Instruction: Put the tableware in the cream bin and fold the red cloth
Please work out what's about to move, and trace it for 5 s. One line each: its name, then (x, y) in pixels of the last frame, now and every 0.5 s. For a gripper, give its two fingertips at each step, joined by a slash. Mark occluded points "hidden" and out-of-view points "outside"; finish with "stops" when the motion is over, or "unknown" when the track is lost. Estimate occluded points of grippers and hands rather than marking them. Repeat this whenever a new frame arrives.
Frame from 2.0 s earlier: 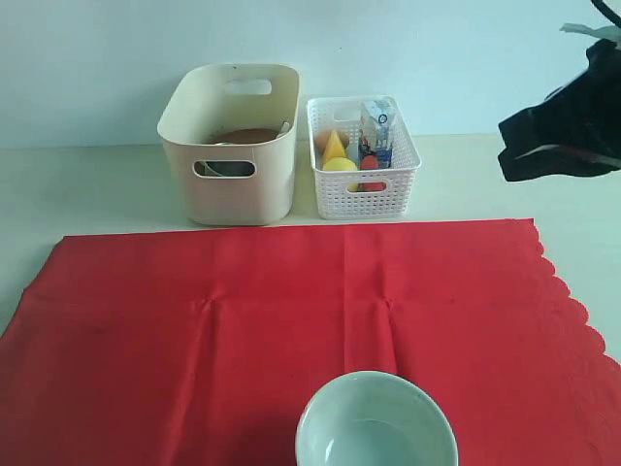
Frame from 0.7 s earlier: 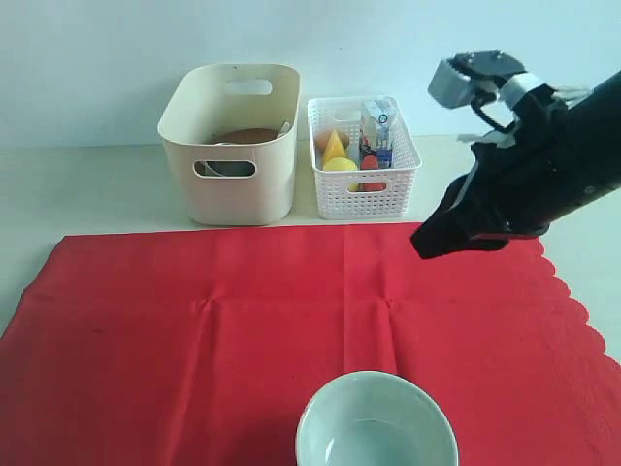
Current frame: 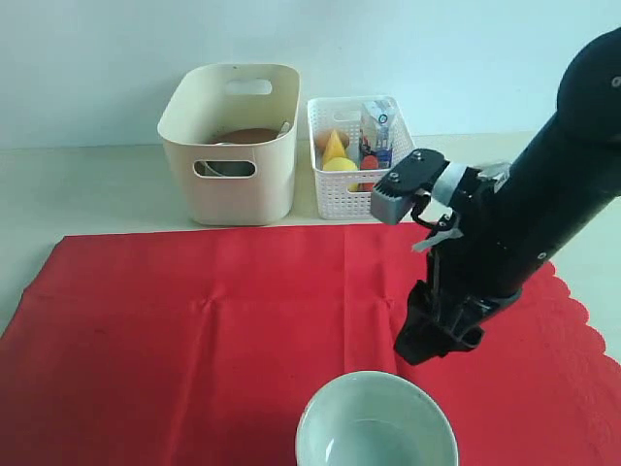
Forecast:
pale green bowl: (376, 442) (376, 442) (376, 442) (376, 430) (348, 384) (316, 240) (284, 122) (256, 76) (241, 54) (244, 64) (246, 85)
robot's right gripper: (403, 357)/(429, 314) (397, 391)/(426, 351) (397, 426)/(426, 393) (409, 408)/(412, 406) (387, 364)/(390, 362) (353, 226)/(356, 224) (321, 86)/(324, 85) (290, 63)/(294, 62) (277, 39)/(281, 37) (277, 48)/(280, 47) (280, 74)/(286, 70)

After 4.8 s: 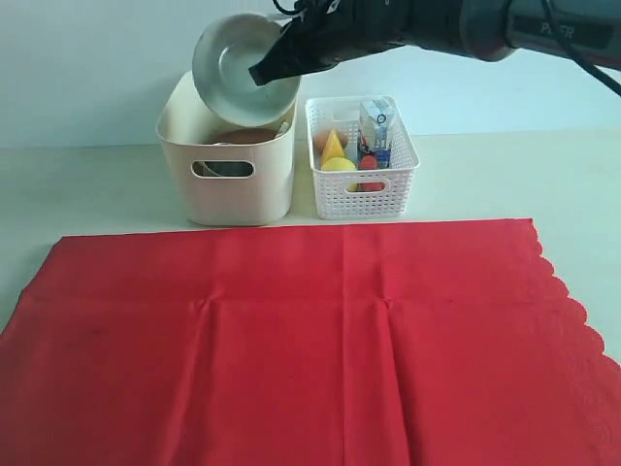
pale green bowl: (246, 70) (245, 108) (244, 123) stops
robot's right gripper: (281, 54)/(283, 52) (266, 83)/(299, 62) (292, 37)/(328, 21) (358, 63)/(359, 63) (505, 25)/(505, 25) outside outside outside outside outside outside

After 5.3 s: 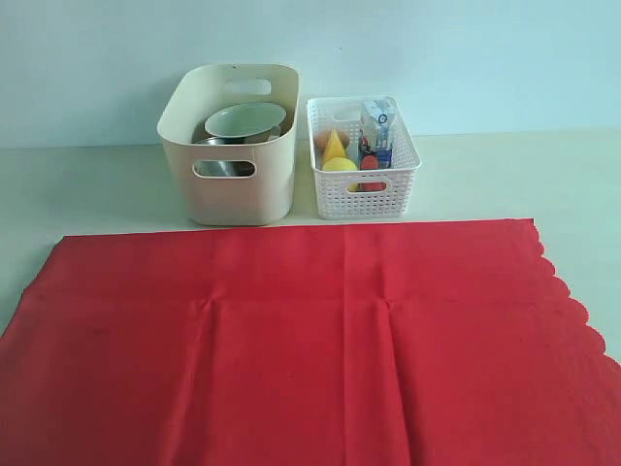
red cloth: (307, 351) (307, 351) (307, 351) (307, 351) (307, 351) (307, 351) (307, 351) (307, 351) (306, 351) (310, 349) (281, 343)
robot's left gripper: outside outside (30, 279)/(31, 279) outside/(23, 307) (18, 343)/(62, 316) (15, 345)/(59, 321) (18, 339)/(61, 318) (31, 362)/(72, 338) (56, 389)/(92, 358) (114, 357)/(119, 353) (81, 309)/(83, 307)
robot's right gripper: outside outside (585, 202)/(585, 201) (552, 293)/(553, 293) (542, 350)/(543, 350) (536, 331)/(537, 331) (527, 322)/(528, 322) (527, 331)/(527, 330) (521, 325)/(521, 325) (520, 324)/(520, 324) (487, 324)/(488, 324)

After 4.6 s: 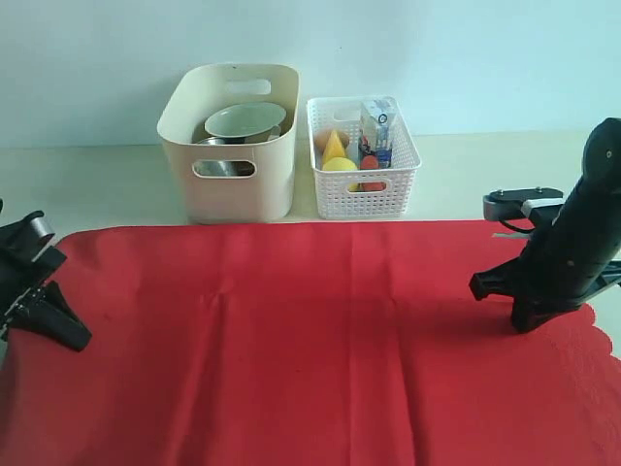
red cloth: (311, 349) (273, 341) (235, 334) (256, 335) (335, 343) (378, 351) stops
robot's left gripper: (115, 352)/(117, 350) (59, 303)/(62, 301) (19, 242)/(22, 239) (137, 213)/(140, 212) (349, 264)/(353, 263) (446, 289)/(547, 289) (335, 232)/(420, 269) (229, 329)/(310, 357) (278, 410)/(363, 407) (317, 422)/(397, 407) (416, 327)/(470, 294)
robot's right gripper: (519, 324)/(520, 324) (463, 326)/(464, 326) (415, 321)/(415, 321) (486, 231)/(486, 231) (496, 209)/(496, 209) (507, 220)/(507, 220) (507, 220)/(507, 220) (505, 219)/(506, 219) (498, 221)/(498, 221) (492, 223)/(492, 223) (506, 176)/(506, 176)

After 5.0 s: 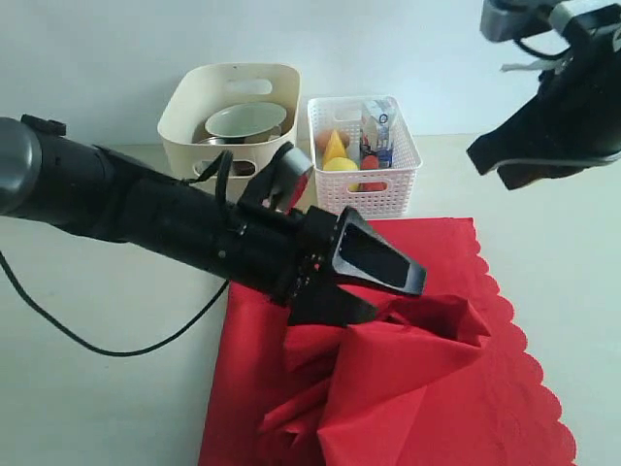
red cloth: (377, 350) (378, 352) (378, 352) (378, 352) (378, 352) (391, 349) (404, 348) stops
robot's left gripper: (416, 327)/(470, 294) (359, 268)/(406, 246) (232, 225)/(287, 215) (212, 221)/(273, 212) (211, 221)/(272, 213) (211, 225)/(272, 217) (211, 225)/(272, 217) (236, 234)/(297, 230) (259, 274)/(322, 287) (249, 259)/(314, 274) (245, 274)/(311, 288)
robot's right gripper: (506, 176)/(506, 176) (479, 203)/(479, 203) (400, 274)/(400, 273) (362, 351)/(384, 299) (394, 326)/(406, 304) (466, 259)/(468, 258) (469, 230)/(528, 226) (452, 219)/(513, 213) (447, 236)/(458, 235) (476, 239)/(476, 239) (470, 242)/(470, 242)

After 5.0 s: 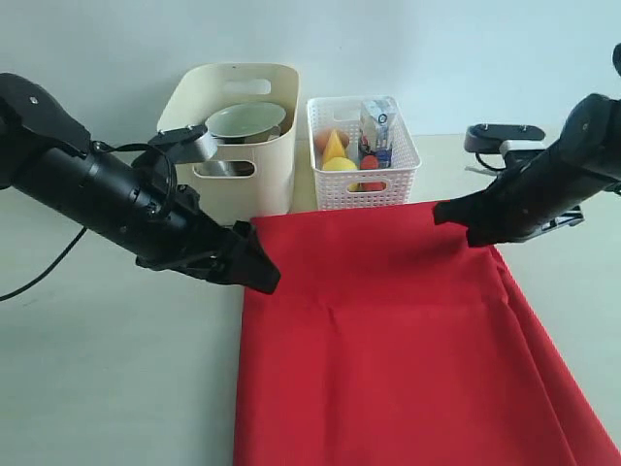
robot's left gripper: (245, 274)/(311, 288) (245, 272)/(311, 285) (253, 230)/(254, 231) (134, 138)/(134, 138) outside outside outside outside outside outside outside
robot's right gripper: (470, 242)/(470, 242) (486, 217)/(511, 216) (529, 260)/(582, 251) (537, 282)/(591, 273) (525, 259)/(580, 254) (522, 235)/(578, 232) (519, 219)/(574, 216) (517, 219)/(572, 217) stops

